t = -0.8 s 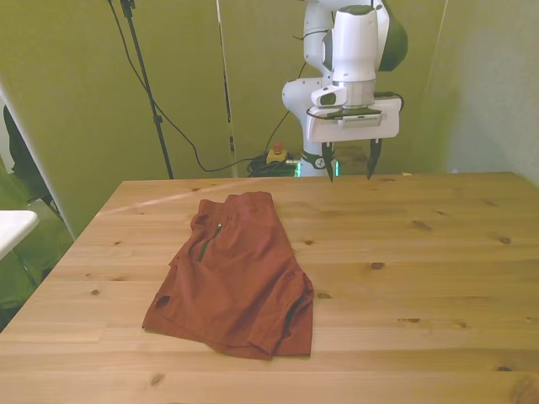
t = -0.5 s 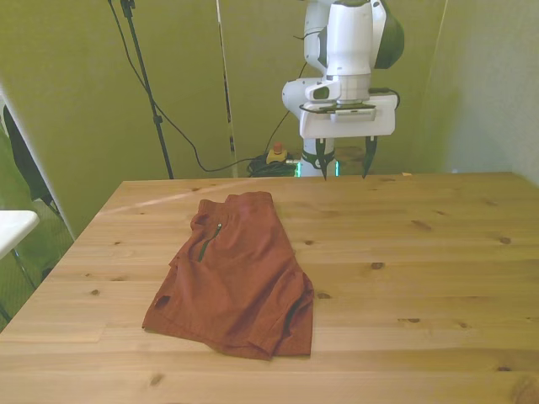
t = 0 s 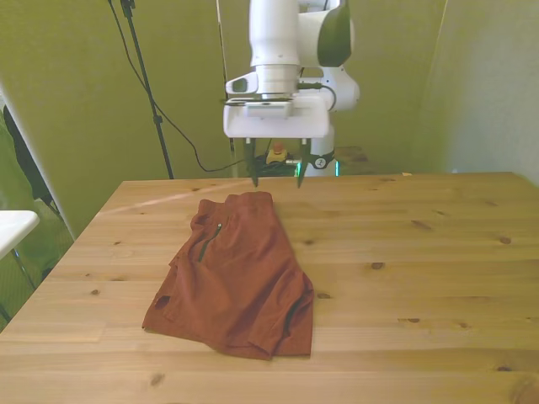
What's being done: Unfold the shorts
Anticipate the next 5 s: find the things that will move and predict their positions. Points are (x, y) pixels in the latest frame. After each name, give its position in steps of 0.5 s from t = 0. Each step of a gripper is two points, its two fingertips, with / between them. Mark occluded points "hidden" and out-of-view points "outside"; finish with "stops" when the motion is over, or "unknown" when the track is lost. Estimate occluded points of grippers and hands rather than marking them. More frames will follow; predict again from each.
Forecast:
rust-red shorts: (235, 283) (235, 283) (235, 283) (235, 283) (235, 283) (235, 283) (235, 283) (235, 282) (238, 282) (254, 284) (270, 287)
gripper: (263, 182)/(302, 184) (206, 197)/(244, 202) (158, 241)/(187, 249) (176, 272)/(205, 282) (179, 278)/(206, 287) (184, 285)/(199, 291) (188, 287)/(192, 288) (195, 272)/(195, 272) (263, 243)/(263, 243) (393, 239)/(393, 239) (416, 282)/(424, 282)

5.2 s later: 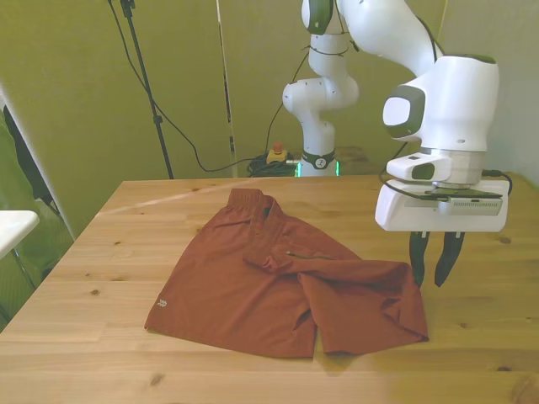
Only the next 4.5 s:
rust-red shorts: (276, 288) (276, 288) (276, 288) (276, 288) (277, 287) (277, 287) (278, 286) (302, 277) (313, 272) (315, 274)
gripper: (421, 279)/(435, 279) (331, 224)/(363, 225) (242, 226)/(282, 228) (235, 255)/(274, 252) (243, 262)/(276, 258) (256, 263)/(272, 261) (295, 236)/(297, 235) (373, 186)/(373, 186) (376, 186)/(376, 186) (379, 170)/(385, 168)

